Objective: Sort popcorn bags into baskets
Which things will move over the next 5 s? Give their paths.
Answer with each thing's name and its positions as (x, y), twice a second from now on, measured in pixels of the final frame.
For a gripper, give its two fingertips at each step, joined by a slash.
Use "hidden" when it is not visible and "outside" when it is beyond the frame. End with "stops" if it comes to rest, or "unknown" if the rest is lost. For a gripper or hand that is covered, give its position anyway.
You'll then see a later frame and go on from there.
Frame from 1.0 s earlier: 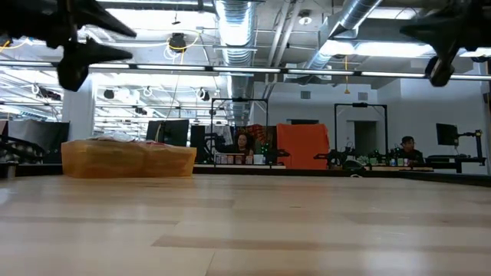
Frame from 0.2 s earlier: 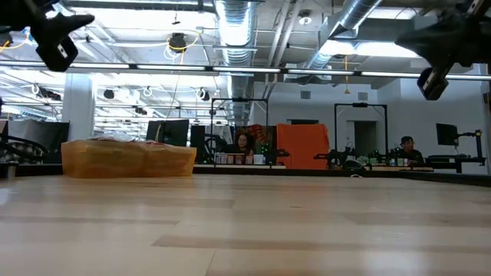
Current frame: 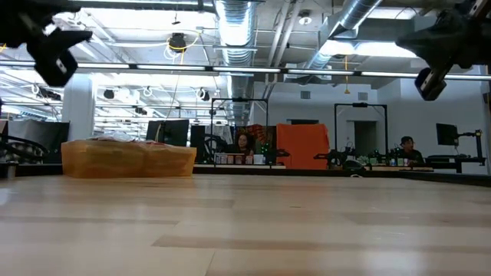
robot's left gripper: (90, 22)/outside (86, 39)/(71, 17) (91, 53)/(79, 34) stops
robot's right gripper: (399, 38)/(396, 43) (394, 70)/(392, 74) (383, 77)/(381, 80) stops

